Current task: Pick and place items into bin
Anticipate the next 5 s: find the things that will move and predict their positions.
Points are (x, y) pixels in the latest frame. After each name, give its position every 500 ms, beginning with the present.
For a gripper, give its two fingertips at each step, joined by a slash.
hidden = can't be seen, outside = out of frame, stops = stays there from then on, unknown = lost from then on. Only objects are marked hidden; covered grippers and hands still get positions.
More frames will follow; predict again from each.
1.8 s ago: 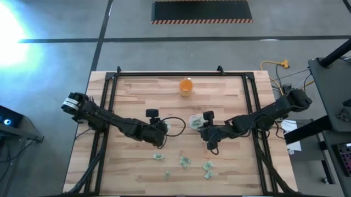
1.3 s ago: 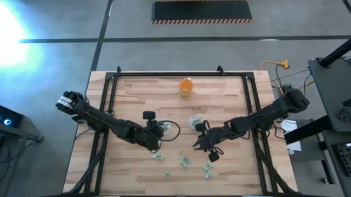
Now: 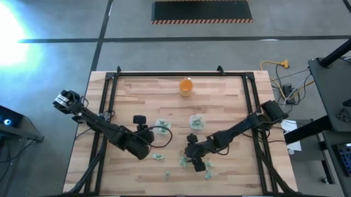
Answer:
small green packet: (186, 160) (185, 160) (185, 160) (185, 160) (188, 152) (196, 126) (197, 123) stops
robot's left gripper: (152, 128)/(153, 133) (152, 128)/(153, 133) (152, 128)/(153, 133) (152, 128)/(153, 132) (152, 128)/(153, 132) (152, 128)/(153, 132) (152, 128)/(153, 132) (152, 127)/(153, 132) (152, 127)/(153, 132) (152, 127)/(153, 132) (155, 135)/(155, 140)
robot's right gripper: (187, 161)/(185, 154) (187, 162)/(186, 155) (187, 159)/(186, 154) (187, 157)/(186, 156) (188, 150)/(188, 150) (198, 124)/(198, 124) (202, 117)/(202, 117) (200, 120)/(200, 119) (199, 121)/(200, 118) (201, 119)/(202, 114) (204, 123)/(204, 119)

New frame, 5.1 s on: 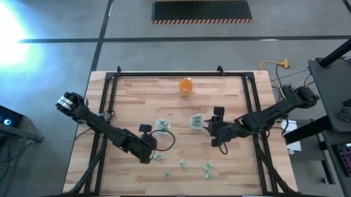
small green packet: (159, 156) (159, 156) (159, 156) (159, 156) (159, 156) hidden hidden (163, 127) (165, 126) stops
robot's left gripper: (156, 140)/(156, 145) (160, 152)/(160, 157) (159, 154)/(158, 159) (159, 154)/(158, 159) (159, 154)/(158, 158) (158, 156)/(158, 156) (164, 141)/(164, 141) (163, 123)/(163, 123) (163, 124)/(163, 124) (163, 120)/(164, 124) (165, 119)/(166, 124)

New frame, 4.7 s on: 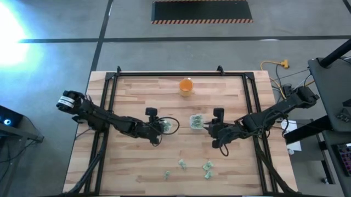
small green packet: (208, 166) (208, 166) (208, 166) (208, 166) (208, 166) (208, 166) (208, 166) (208, 165) (206, 161) (200, 133) (199, 128)
robot's left gripper: (163, 120)/(164, 124) (167, 124)/(167, 129) (166, 135)/(165, 141) stops
robot's right gripper: (205, 126)/(205, 124) (204, 126)/(205, 124) (205, 143)/(204, 141) (211, 164)/(210, 162) (208, 167)/(206, 164) (208, 169)/(205, 163) (209, 165)/(207, 160) (208, 163)/(207, 159) (206, 159)/(205, 158) (201, 131)/(201, 131) (198, 117)/(198, 117)

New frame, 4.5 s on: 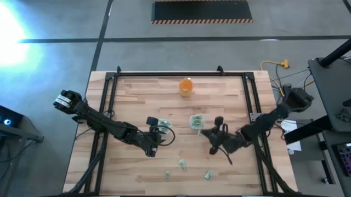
small green packet: (200, 133) (199, 128) (197, 123) stops
robot's left gripper: (165, 133)/(165, 138) (165, 133)/(165, 138) (165, 133)/(165, 138) (165, 133)/(165, 138) (165, 133)/(164, 138) (165, 133)/(164, 138) (164, 150)/(163, 155) (166, 169)/(164, 175) (168, 171)/(166, 176) stops
robot's right gripper: (201, 131)/(201, 131) (198, 117)/(198, 117) (197, 120)/(198, 119) (195, 120)/(195, 120) (196, 121)/(197, 117) (199, 121)/(200, 116) (202, 128)/(202, 124) stops

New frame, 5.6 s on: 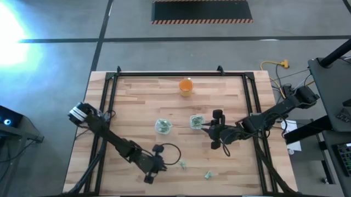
small green packet: (166, 170) (162, 141) (161, 127) stops
small green packet: (183, 164) (183, 164) (183, 164) (183, 164) (183, 164) (183, 164) (183, 164) (183, 163) (183, 160) (184, 156) (186, 148)
robot's left gripper: (166, 170)/(166, 171) (162, 136)/(162, 136) (161, 124)/(161, 124) (161, 122)/(162, 127) (162, 122)/(163, 127) (158, 124)/(158, 129) (153, 124)/(154, 129) stops
robot's right gripper: (202, 128)/(202, 125) (202, 128)/(202, 125) (202, 127)/(202, 125) (202, 128)/(202, 125) (194, 153)/(193, 150) (186, 161)/(185, 158) (184, 166)/(181, 161) (183, 167)/(180, 161) (184, 165)/(181, 160) (183, 162)/(183, 161) (186, 148)/(186, 147)

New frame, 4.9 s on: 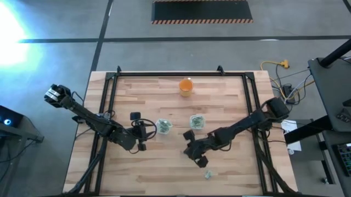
small green packet: (184, 154) (194, 125) (197, 121) stops
robot's right gripper: (185, 153)/(184, 152) (194, 123)/(194, 123) (199, 118)/(199, 117) (199, 119)/(200, 116) (201, 129)/(201, 125) (206, 154)/(205, 150) (208, 170)/(207, 167) (209, 176)/(207, 171) stops

